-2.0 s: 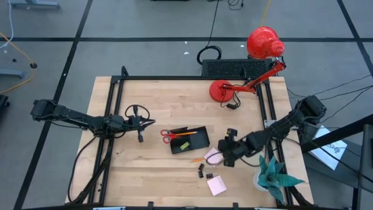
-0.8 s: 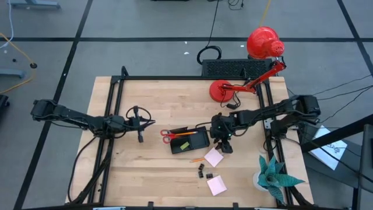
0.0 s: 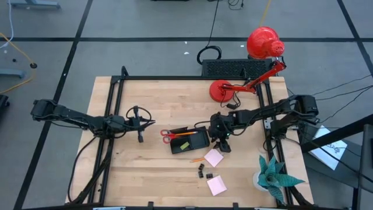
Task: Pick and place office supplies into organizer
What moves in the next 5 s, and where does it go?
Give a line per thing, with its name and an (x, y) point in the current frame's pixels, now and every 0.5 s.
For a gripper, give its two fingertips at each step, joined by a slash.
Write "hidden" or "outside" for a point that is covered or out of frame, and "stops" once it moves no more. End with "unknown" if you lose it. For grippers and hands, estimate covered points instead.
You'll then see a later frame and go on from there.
pink sticky note pad: (214, 157) (214, 157) (214, 157) (210, 157) (205, 152) (201, 142) (201, 137) (199, 137) stops
robot's right gripper: (212, 148)/(210, 142) (212, 152)/(210, 147) (213, 152)/(212, 149) (210, 150)/(210, 150) (206, 147)/(206, 147) (207, 136)/(207, 136) (205, 130)/(205, 130) (202, 132)/(202, 132) (203, 133)/(203, 133) (203, 134)/(202, 132) (202, 134)/(202, 129)

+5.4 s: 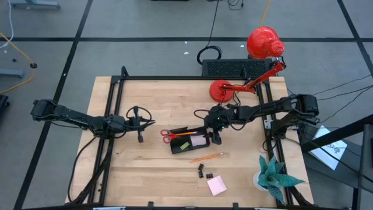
pink sticky note pad: (198, 140) (198, 141) (201, 140) (202, 140) (202, 140) (202, 140) (202, 140) (202, 140) (204, 142) stops
red scissors: (171, 136) (171, 136) (174, 134) (175, 133) (175, 133) (175, 133) (175, 133) (175, 134) (177, 137) stops
green eraser: (185, 146) (185, 146) (188, 144) (189, 143) (189, 143) (189, 143) (189, 143) (189, 144) (191, 147) stops
robot's right gripper: (202, 136)/(201, 129) (200, 140)/(199, 134) (201, 137)/(200, 131) (199, 136)/(198, 129) (199, 133)/(199, 125) (197, 135)/(197, 127) (196, 132)/(196, 128) (196, 131)/(196, 130) stops

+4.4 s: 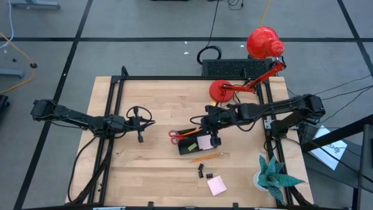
robot's left gripper: (155, 121)/(156, 122) (155, 121)/(156, 122) (155, 121)/(156, 122) (155, 121)/(156, 122) (155, 121)/(156, 122) (155, 121)/(156, 122) (155, 121)/(156, 122) (156, 120)/(156, 121) (155, 119)/(156, 120) (156, 120)/(157, 121) (167, 146)/(167, 147)
robot's right gripper: (199, 130)/(199, 129) (199, 130)/(199, 129) (194, 130)/(193, 129) (193, 131)/(192, 128) (195, 130)/(194, 122) (203, 150)/(202, 145) (207, 149)/(207, 149) (215, 137)/(215, 137) (216, 138)/(216, 138) (215, 138)/(215, 138) (218, 132)/(218, 132)

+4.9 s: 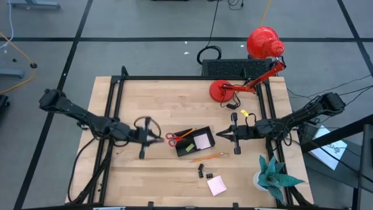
black desk organizer: (194, 141) (195, 140) (196, 140) (198, 139) (198, 137) (197, 134) stops
red scissors: (175, 139) (180, 135) (185, 131) (189, 127) (190, 124) (192, 120) stops
orange pencil: (187, 134) (189, 132) (192, 130) (194, 128) (195, 127) stops
green eraser: (190, 148) (189, 148) (188, 149) (186, 149) (186, 147) (185, 141) stops
robot's left gripper: (165, 139)/(165, 140) (180, 156)/(180, 157) (180, 163)/(180, 164) (182, 157)/(182, 158) (185, 153)/(185, 154) (182, 149)/(181, 150) (170, 173)/(169, 175) (179, 175)/(179, 176) (188, 161)/(188, 163) (198, 174)/(198, 176) (201, 167)/(199, 177)
robot's right gripper: (216, 133)/(216, 133) (228, 131)/(228, 131) (229, 125)/(229, 125) stops

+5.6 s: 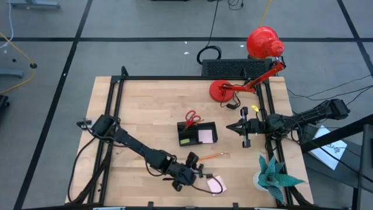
black binder clip: (200, 174) (200, 174) (200, 174) (201, 174) (202, 175) (192, 159) (186, 145) (187, 141) (186, 142) hidden hidden
robot's left gripper: (199, 170)/(195, 178) (203, 175)/(198, 182) (202, 173)/(197, 179) (201, 172)/(199, 175) (200, 175)/(200, 175) (194, 160)/(193, 160) (185, 145)/(185, 145) (186, 140)/(187, 140) (185, 138)/(185, 139) (186, 140)/(186, 141) (187, 139)/(187, 143)

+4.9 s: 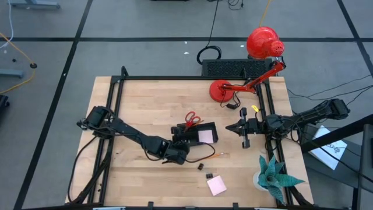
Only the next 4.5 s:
robot's left gripper: (187, 138)/(187, 143) (199, 167)/(198, 173) (200, 165)/(199, 170) (203, 166)/(203, 171) (203, 166)/(203, 171) (204, 164)/(204, 174) (203, 162)/(204, 173) (203, 161)/(204, 171) (203, 165)/(203, 169) (204, 169)/(204, 169)

